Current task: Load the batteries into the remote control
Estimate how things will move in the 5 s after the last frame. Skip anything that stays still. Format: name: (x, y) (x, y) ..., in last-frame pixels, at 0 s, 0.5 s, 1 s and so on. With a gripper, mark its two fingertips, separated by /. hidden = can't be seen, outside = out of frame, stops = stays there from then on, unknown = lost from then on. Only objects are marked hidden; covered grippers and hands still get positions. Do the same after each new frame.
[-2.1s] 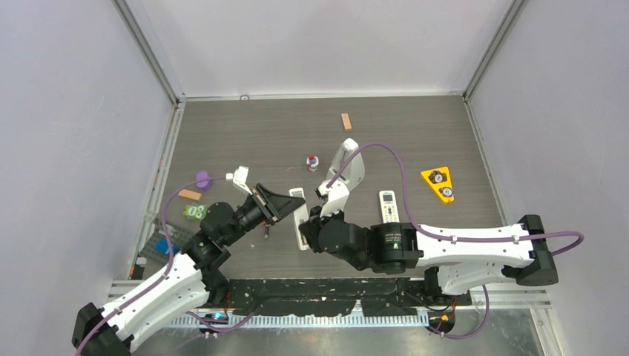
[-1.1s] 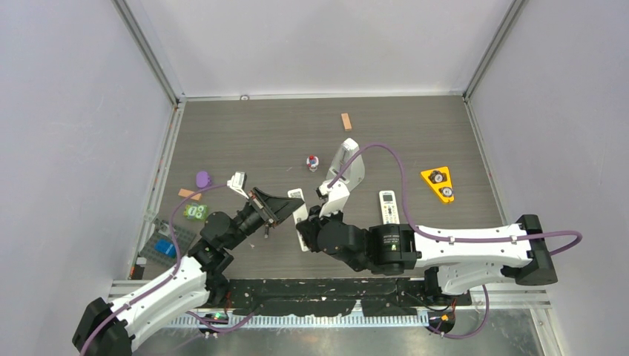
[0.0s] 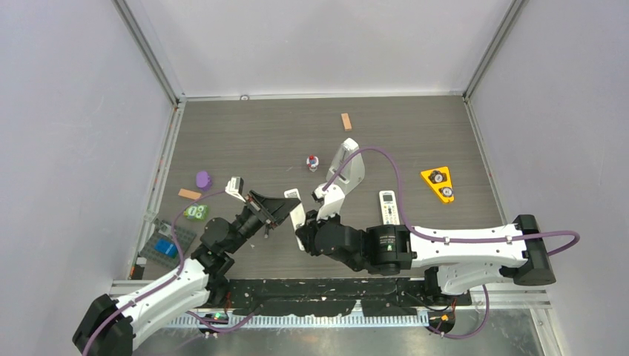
white remote with open battery compartment: (298, 219) (296, 215) (288, 218) (282, 221) (280, 223) (278, 225) (276, 225) (274, 225) (267, 223) (258, 219) (258, 220)
small dark battery: hidden (313, 272) hidden hidden hidden hidden (347, 244) (347, 243) (347, 243) hidden hidden
robot's left gripper: (298, 199)/(298, 198) (296, 196)/(295, 195) (289, 197)/(291, 196) (275, 206)/(278, 205) (274, 208)/(277, 207) (273, 209)/(277, 207) (272, 207)/(276, 206) (273, 208)/(276, 207) (261, 203)/(265, 202) (253, 202)/(257, 200) (253, 203)/(258, 201)
robot's right gripper: (297, 232)/(302, 230) (291, 231)/(305, 226) (312, 241)/(328, 234) (316, 290)/(329, 280) (312, 302)/(320, 295) (316, 298)/(318, 297) (339, 243)/(341, 243) (347, 230)/(359, 234) (343, 215)/(354, 207) (353, 236)/(351, 222) (351, 247)/(347, 234)

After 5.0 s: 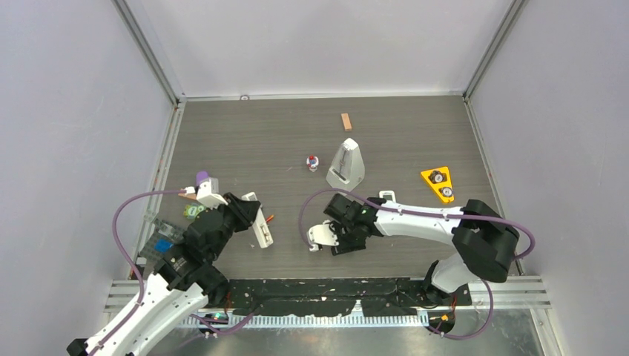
white remote with open battery compartment: (258, 220) (258, 220) (258, 219) (260, 221) (282, 223) (289, 223) (289, 223) (288, 223) stops
robot's left gripper: (253, 203)/(258, 201) (253, 202)/(257, 201) (252, 202)/(256, 200) (255, 204)/(260, 203) (280, 205)/(283, 204) (289, 205)/(289, 203) (288, 205)/(287, 204) (288, 204)/(287, 203) stops
robot's right gripper: (351, 246)/(347, 233) (349, 246)/(346, 238) (346, 246)/(343, 236) (340, 243)/(339, 242) (320, 214)/(321, 213) (292, 231)/(294, 230) (289, 230)/(290, 229) (288, 233)/(290, 232) (286, 239)/(292, 235) (290, 231)/(292, 230) (285, 227)/(287, 226)

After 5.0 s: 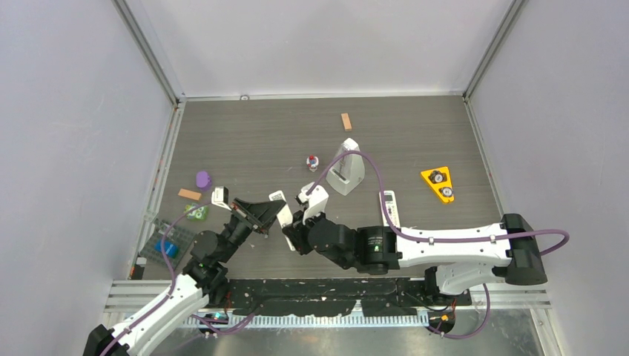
robot's right gripper: (285, 227)/(287, 226) (283, 227)/(288, 225) (284, 227)/(291, 223) (283, 228)/(302, 218) (283, 226)/(305, 218) (281, 226)/(301, 222) (280, 222)/(299, 220) (278, 226)/(296, 224) (276, 227)/(295, 225) (277, 226)/(293, 225) (275, 229)/(289, 229)

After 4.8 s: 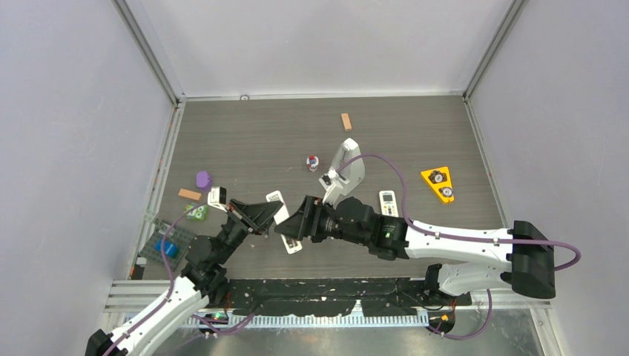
white remote with open battery compartment: (284, 222) (284, 221) (281, 219) (281, 219) (281, 219) (281, 220) (282, 220) (284, 218) (285, 213) (281, 206) (276, 198)
robot's left gripper: (283, 201)/(281, 200) (283, 201)/(281, 200) (279, 198)/(277, 197) (280, 198)/(277, 197) (280, 198)/(277, 197) (280, 198)/(277, 197) (281, 200)/(279, 199) (282, 202)/(281, 200) (284, 191)/(288, 189) (279, 192)/(284, 191) (271, 176)/(276, 174)
robot's right gripper: (276, 228)/(290, 228) (278, 224)/(292, 225) (288, 222)/(300, 222) (286, 223)/(298, 222) (281, 225)/(296, 225) (281, 222)/(296, 223) (280, 222)/(295, 222) (286, 223)/(302, 220) (312, 223)/(332, 219) (312, 212)/(330, 209) (303, 209)/(319, 207)

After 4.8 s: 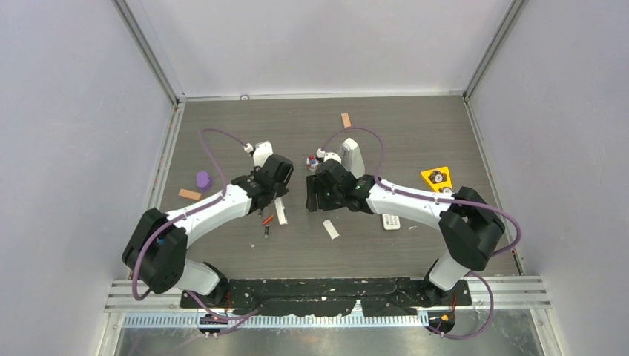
white remote with open battery compartment: (278, 200) (273, 197) (262, 198) (256, 191) (263, 182) (274, 180) (281, 165) (284, 156) stops
small dark battery: hidden hidden (296, 213) hidden hidden hidden hidden hidden hidden hidden (294, 169)
robot's left gripper: (274, 187)/(280, 185) (264, 182)/(269, 180) (261, 186)/(266, 184) (249, 175)/(253, 172) (259, 168)/(263, 165) (273, 165)/(276, 163) (285, 143)/(285, 140) stops
robot's right gripper: (307, 206)/(324, 203) (304, 208)/(320, 207) (306, 205)/(320, 205) (296, 201)/(309, 195) (306, 208)/(310, 205) (308, 192)/(309, 192) (287, 168)/(288, 167) (286, 164)/(288, 163) (284, 165)/(288, 163) (281, 167)/(292, 163) (282, 156)/(301, 151)

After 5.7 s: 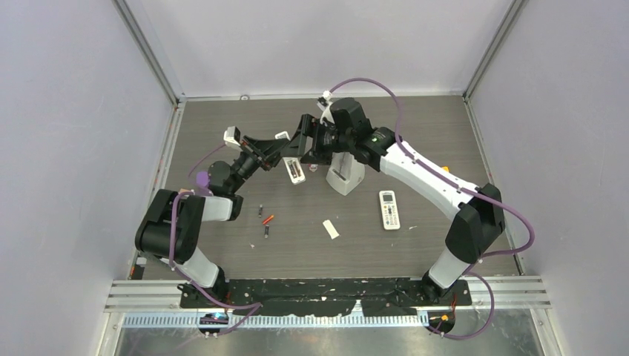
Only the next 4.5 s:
robot's right gripper: (282, 155)/(300, 161) (284, 168)/(296, 177) (281, 159)/(293, 171) (291, 155)/(302, 168) (294, 157)/(303, 167) (294, 157)/(303, 167) (295, 159)/(300, 165) (297, 165)/(301, 169) (295, 166)/(306, 173) (296, 162)/(309, 171)

